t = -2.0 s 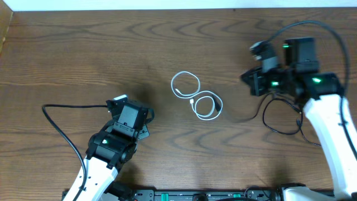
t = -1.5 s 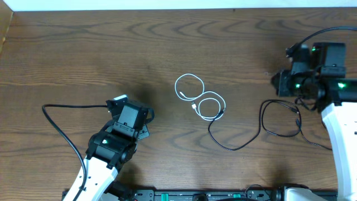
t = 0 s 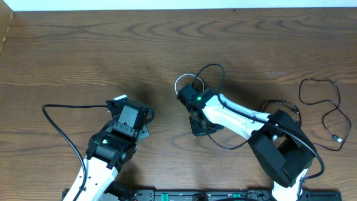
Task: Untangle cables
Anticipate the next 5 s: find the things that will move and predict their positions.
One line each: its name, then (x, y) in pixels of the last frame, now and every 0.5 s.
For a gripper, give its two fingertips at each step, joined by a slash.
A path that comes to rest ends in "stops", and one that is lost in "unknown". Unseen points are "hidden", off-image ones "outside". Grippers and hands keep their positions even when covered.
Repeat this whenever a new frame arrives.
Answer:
white USB cable: (201, 99) (201, 99) (201, 99) (201, 99) (201, 99) (201, 99) (201, 99) (200, 99) (197, 100) (206, 90) (226, 83)
black cable: (262, 122) (264, 121) (291, 109) (318, 107) stops
robot's right gripper: (206, 131)/(207, 131) (221, 120)/(221, 120) (311, 92)/(311, 92) (348, 93)/outside (281, 73)/(297, 78) (222, 95)/(234, 90) (200, 102)/(208, 88) (200, 103)/(204, 89) (200, 96)/(200, 96) (201, 89)/(201, 89) (245, 49)/(245, 49)

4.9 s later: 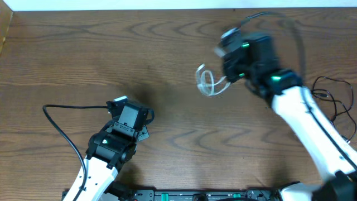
white USB cable: (213, 82) (279, 89) (313, 100) (319, 108) (321, 111) stops
robot's left gripper: (127, 125)/(135, 123) (127, 125)/(135, 123) (127, 125)/(135, 123) (127, 125)/(136, 122) (136, 111)/(155, 107) (130, 137)/(153, 129) (128, 144)/(151, 137) (114, 138)/(140, 134) (111, 135)/(138, 131) stops
robot's right gripper: (227, 57)/(227, 57) (317, 54)/(317, 54) outside (324, 65)/(336, 75) (246, 81)/(260, 83) (241, 109)/(263, 110) (243, 112)/(270, 114) (252, 119)/(280, 119) (253, 120)/(282, 119) stops

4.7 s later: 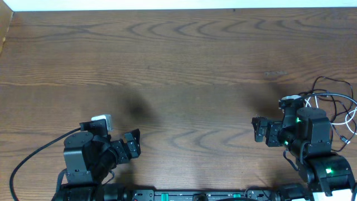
robot's right gripper: (253, 120)/(282, 119) (262, 123)/(293, 121) (277, 122)/(312, 121) (273, 106)/(305, 103) (263, 112)/(292, 112) stops

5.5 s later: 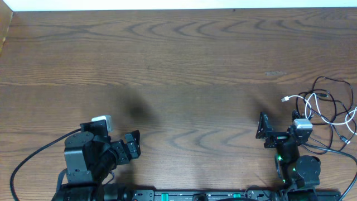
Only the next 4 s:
robot's left gripper: (111, 136)/(138, 132) (108, 134)/(135, 131) (107, 115)/(134, 115) (103, 109)/(133, 111) (102, 112)/(132, 114) stops

